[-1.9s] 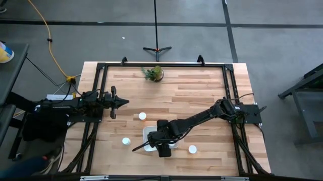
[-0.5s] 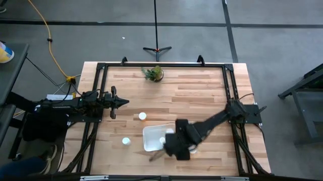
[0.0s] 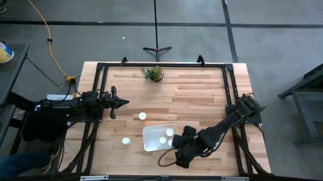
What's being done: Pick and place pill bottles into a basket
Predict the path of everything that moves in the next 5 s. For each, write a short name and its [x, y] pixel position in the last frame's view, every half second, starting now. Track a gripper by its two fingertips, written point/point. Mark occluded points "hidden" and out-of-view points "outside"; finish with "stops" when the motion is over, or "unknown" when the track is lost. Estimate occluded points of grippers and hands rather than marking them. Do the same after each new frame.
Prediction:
robot's right gripper: [178, 152]/[180, 143] [190, 150]/[191, 141] [190, 154]/[191, 142] [191, 155]/[192, 143] [190, 155]/[192, 144] [189, 155]/[190, 143] [189, 156]/[190, 145] [190, 155]/[191, 148] [188, 155]/[189, 148] [178, 149]/[178, 142] [163, 138]/[164, 131]

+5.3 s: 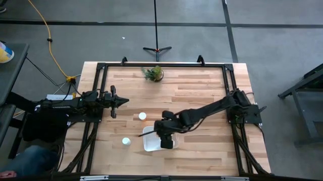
robot's left gripper: [129, 100]/[129, 101] [129, 100]/[129, 100] [129, 100]/[129, 100] [129, 100]/[129, 100] [129, 99]/[129, 100] [129, 99]/[129, 100] [129, 99]/[129, 100] [129, 98]/[129, 99] [128, 95]/[128, 96] [128, 93]/[128, 95] [127, 91]/[128, 95]
robot's right gripper: [159, 136]/[160, 129] [159, 136]/[159, 130] [159, 135]/[159, 128] [159, 136]/[159, 130] [159, 137]/[160, 129] [151, 129]/[152, 120] [165, 109]/[167, 104] [189, 100]/[189, 100] [200, 92]/[200, 92] [204, 87]/[204, 87] [204, 86]/[205, 85]

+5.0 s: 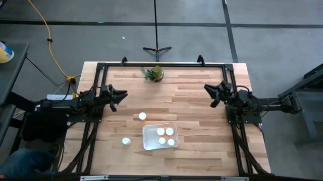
robot's left gripper: [127, 91]/[128, 95] [131, 95]/[132, 101] [139, 102]/[139, 109] [142, 106]/[142, 116] [143, 112]/[142, 122] [143, 110]/[142, 120] [144, 111]/[143, 121] [145, 112]/[143, 122] [144, 112]/[144, 121] stops
robot's right gripper: [204, 86]/[205, 85] [201, 93]/[201, 93] stops

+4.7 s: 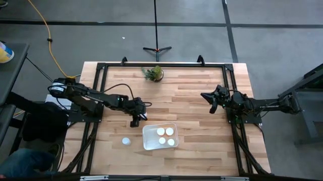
white-capped orange pill bottle: [143, 116] [145, 115] [149, 115] [150, 123] [150, 129] [150, 131] stops
robot's left gripper: [144, 113]/[144, 119] [146, 112]/[145, 118] [152, 111]/[151, 118] [153, 120]/[152, 128] [151, 129]/[150, 136] [152, 130]/[151, 137] [153, 130]/[151, 137] [153, 129]/[151, 139] [153, 128]/[151, 138] [144, 126]/[142, 136] [130, 135]/[127, 145]

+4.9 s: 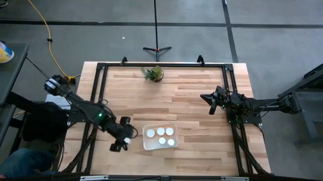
robot's left gripper: [131, 134]/[128, 144] [127, 137]/[124, 147] [129, 135]/[125, 147] [130, 137]/[127, 146] [130, 139]/[127, 146] [141, 134]/[138, 142] [151, 136]/[148, 144] [153, 140]/[150, 147] [154, 138]/[151, 146] stops

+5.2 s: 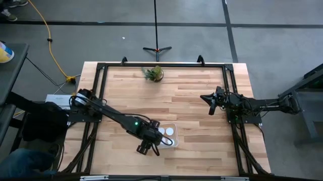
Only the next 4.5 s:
robot's left gripper: [156, 136]/[152, 145] [161, 131]/[160, 136] [162, 108]/[162, 110] [141, 98]/[141, 98] [133, 100]/[133, 101] [133, 102]/[133, 102] [129, 102]/[129, 103] stops

